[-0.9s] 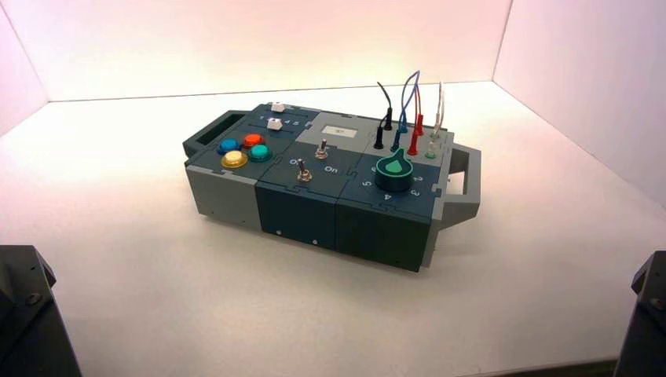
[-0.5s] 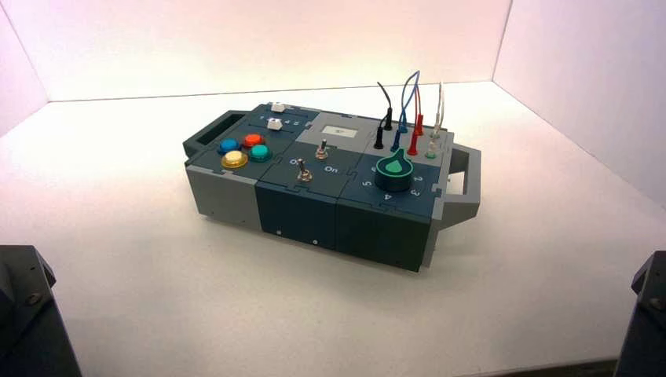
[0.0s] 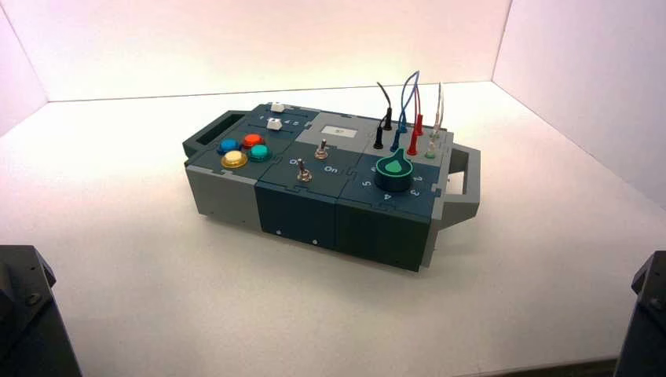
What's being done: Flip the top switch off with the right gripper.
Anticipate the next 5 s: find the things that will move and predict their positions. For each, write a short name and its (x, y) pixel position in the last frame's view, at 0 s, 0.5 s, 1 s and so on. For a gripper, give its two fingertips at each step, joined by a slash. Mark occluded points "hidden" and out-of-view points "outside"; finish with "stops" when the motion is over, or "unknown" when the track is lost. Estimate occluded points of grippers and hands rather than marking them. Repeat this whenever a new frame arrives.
left gripper: outside outside (193, 80)/(198, 78) (220, 124)/(224, 123) (233, 127)/(237, 126) (237, 128)/(241, 127) (237, 128)/(241, 127) stops
right gripper: outside (454, 11)/(457, 16) (390, 7)/(393, 11) (357, 53)/(361, 56) (337, 99)/(340, 101) (330, 142)/(334, 144) (332, 149)/(336, 150) (328, 154)/(332, 155) (324, 158)/(328, 159) (322, 158)/(326, 159) (318, 155)/(322, 156)

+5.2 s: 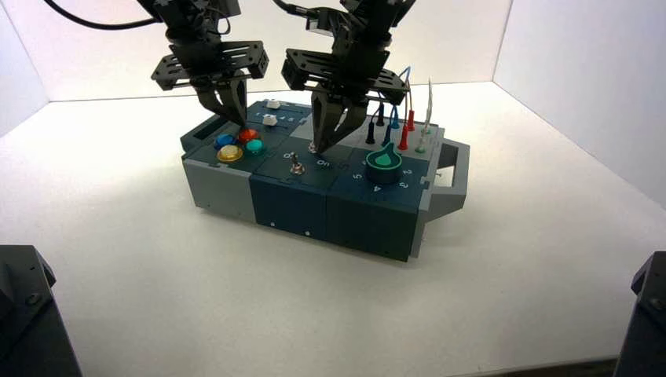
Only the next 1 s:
right gripper: (315, 152)/(319, 153) (298, 112)/(302, 114) (307, 107)/(311, 109)

